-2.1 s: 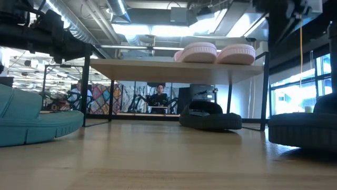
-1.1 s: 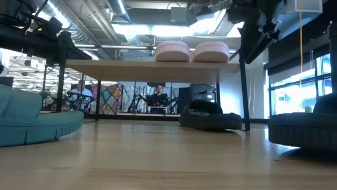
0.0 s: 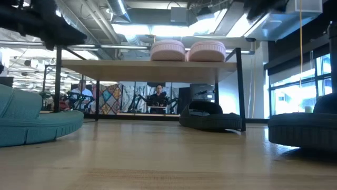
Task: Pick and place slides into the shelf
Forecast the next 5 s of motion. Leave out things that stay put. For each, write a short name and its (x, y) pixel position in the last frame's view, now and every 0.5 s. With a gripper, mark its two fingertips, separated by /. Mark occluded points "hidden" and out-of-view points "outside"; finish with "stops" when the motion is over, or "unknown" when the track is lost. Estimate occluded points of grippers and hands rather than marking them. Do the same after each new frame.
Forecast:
black slide sandal: (319, 124) (319, 124) (319, 124) (319, 124) (322, 124) (324, 125) (325, 112) (273, 74) (199, 40) (181, 73) (172, 111)
robot's left gripper: (85, 42)/(87, 37) (76, 13)/(72, 3) (75, 12)/(70, 2) (74, 17)/(69, 7) stops
robot's right gripper: (245, 9)/(247, 19) outside outside outside outside outside outside outside (195, 31)/(195, 31) (177, 90)/(177, 90) (172, 103)/(173, 102)

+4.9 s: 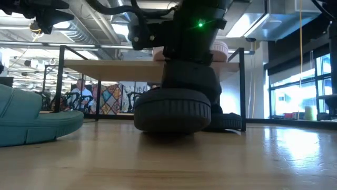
black slide sandal: (173, 110) (171, 117) (168, 117) (168, 117) (167, 117) (163, 114) stops
robot's right gripper: (173, 103)/(173, 102) (175, 108)/(175, 103) (179, 105)/(179, 91) (148, 13)/(157, 42) (157, 134)/(167, 133) (149, 137)/(159, 129) (155, 131)/(164, 123) (166, 114)/(173, 108) (241, 32)/(236, 37) (257, 73)/(251, 63) (251, 132)/(243, 122)

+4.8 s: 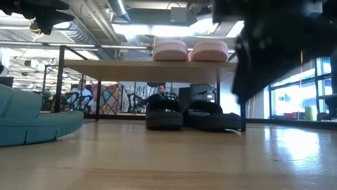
robot's left gripper: (74, 18)/(69, 9) (74, 18)/(69, 9) (74, 18)/(69, 9) (74, 18)/(69, 9) (74, 18)/(69, 9) (74, 18)/(69, 9) (74, 18)/(69, 9) (74, 18)/(69, 8) (74, 7)/outside outside outside
robot's right gripper: (239, 104)/(233, 95) (243, 138)/(237, 128) (225, 134)/(221, 125) (208, 114)/(206, 110) outside/(234, 2) (269, 12)/(263, 16) (281, 66)/(270, 72) (274, 85)/(262, 88) (260, 68)/(250, 72) (249, 72)/(244, 73) (249, 73)/(244, 74)

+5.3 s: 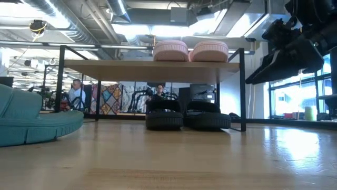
teal slide sandal: (26, 118) (26, 118) (26, 118) (26, 118) (27, 118) (29, 118) (31, 115) (42, 110) (71, 103) (105, 102) (117, 114)
robot's left gripper: outside (23, 48)/outside outside outside outside (14, 91)/outside (15, 91)/outside (42, 83)/(38, 85) (106, 86)/(106, 86) (126, 91)/(126, 91) (132, 100)/(132, 100)
robot's right gripper: (251, 82)/(245, 82) (253, 96)/(247, 93) (251, 95)/(245, 93) (248, 93)/(243, 91) (245, 93)/(241, 91) (244, 92)/(240, 90) (244, 92)/(240, 90) (244, 92)/(241, 90) (245, 93)/(241, 91) stops

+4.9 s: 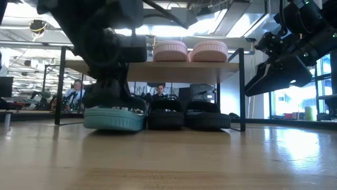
black slide sandal: (166, 115) (170, 115) (176, 115) (179, 115) stops
black slide sandal: (207, 116) (207, 116) (212, 116) (215, 116) stops
teal slide sandal: (116, 113) (123, 114) (130, 115) (134, 115) (135, 115) (135, 115) (135, 115) (135, 114) (135, 114) stops
robot's left gripper: (131, 100)/(131, 100) (136, 99)/(136, 99) (144, 98)/(144, 98) (147, 96)/(147, 98) (147, 96)/(147, 101) (143, 76)/(143, 80) (126, 101)/(118, 89) (132, 129)/(129, 127) (132, 128)/(133, 132) (138, 125)/(140, 130) (122, 100)/(118, 101)
robot's right gripper: (246, 94)/(242, 92) (246, 94)/(242, 92) (246, 94)/(242, 92) (246, 95)/(242, 92) (248, 97)/(244, 95) (250, 99)/(246, 97) stops

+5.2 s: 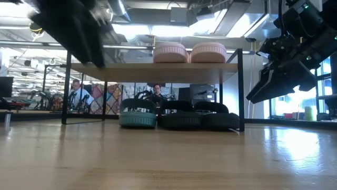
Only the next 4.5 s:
teal slide sandal: hidden hidden hidden hidden hidden hidden (4, 114) (26, 87) (49, 104) (63, 106)
robot's left gripper: (101, 68)/(87, 65) (2, 21)/outside outside outside outside outside outside (24, 69)/(24, 69) (78, 93)/(78, 93) (93, 98)/(93, 98)

